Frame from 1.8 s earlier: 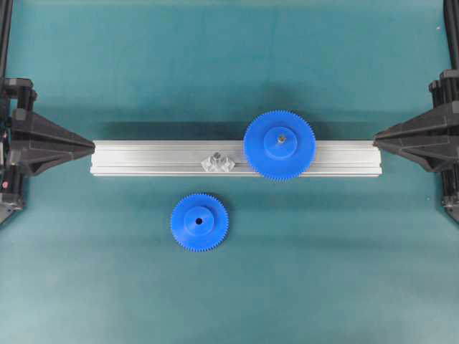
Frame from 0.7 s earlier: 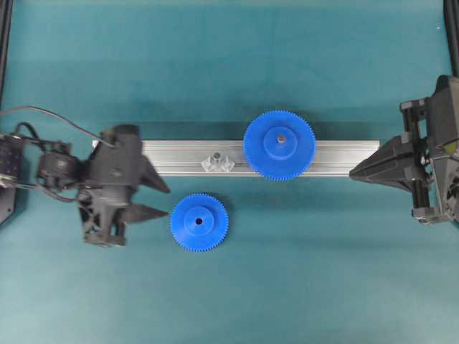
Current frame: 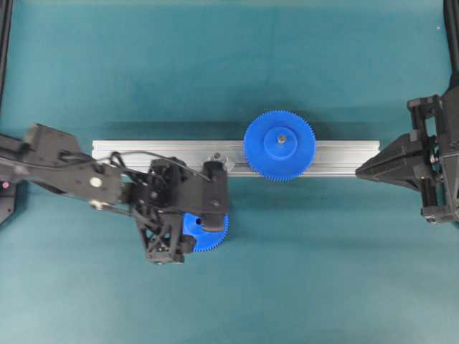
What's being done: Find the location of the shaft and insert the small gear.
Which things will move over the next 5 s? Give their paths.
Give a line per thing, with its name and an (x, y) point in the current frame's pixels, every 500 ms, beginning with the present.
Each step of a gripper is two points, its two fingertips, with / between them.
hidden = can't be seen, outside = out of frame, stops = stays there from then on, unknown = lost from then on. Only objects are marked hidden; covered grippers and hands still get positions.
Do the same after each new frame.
small blue gear: (199, 222) (199, 222) (199, 222) (199, 222) (199, 222) (199, 222) (198, 222) (196, 221) (196, 209) (197, 189) (208, 165)
robot's left gripper: (207, 200)/(205, 247) (216, 204)/(214, 250) (215, 204)/(213, 249) (215, 199)/(215, 243) (216, 199)/(216, 243) (218, 201)/(218, 244) (213, 204)/(212, 242) (214, 207)/(212, 238) (222, 201)/(218, 234) (222, 167)/(215, 204) (231, 142)/(225, 177)
robot's right gripper: (361, 169)/(361, 165) (373, 168)/(373, 165) (378, 168)/(378, 165) (381, 168)/(380, 164) (383, 168)/(383, 165) (383, 168)/(383, 164) (383, 168)/(383, 164) (383, 169)/(383, 165) (384, 169)/(383, 165) (389, 166)/(389, 162) (389, 165)/(389, 161)

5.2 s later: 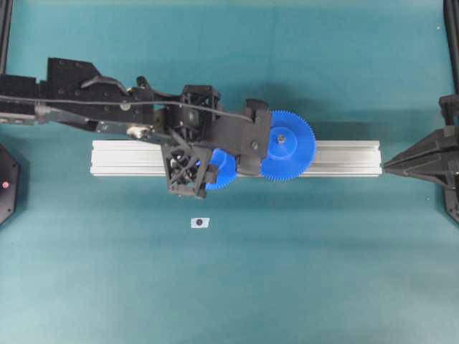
robot's left gripper: (235, 141)/(229, 175) (239, 136)/(235, 170) (233, 134)/(229, 167) (226, 133)/(222, 166) (220, 125)/(217, 158) (222, 124)/(219, 157) (223, 124)/(220, 157) (226, 116)/(223, 158) (228, 103)/(226, 147) (227, 130)/(227, 133) (228, 140)/(228, 143)
robot's right gripper: (389, 164)/(389, 161) (392, 159)/(391, 155) (394, 157)/(394, 153) stops

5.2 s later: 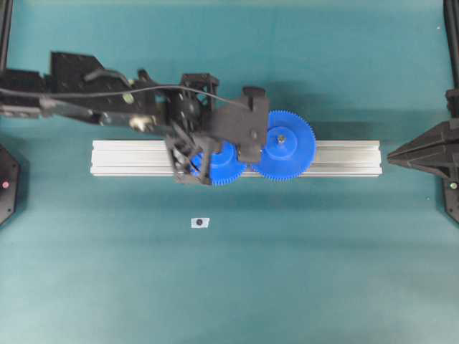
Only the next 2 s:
robot's left gripper: (230, 148)/(229, 151) (238, 142)/(238, 145) (237, 156)/(236, 158) (229, 147)/(229, 150) (223, 141)/(222, 144)

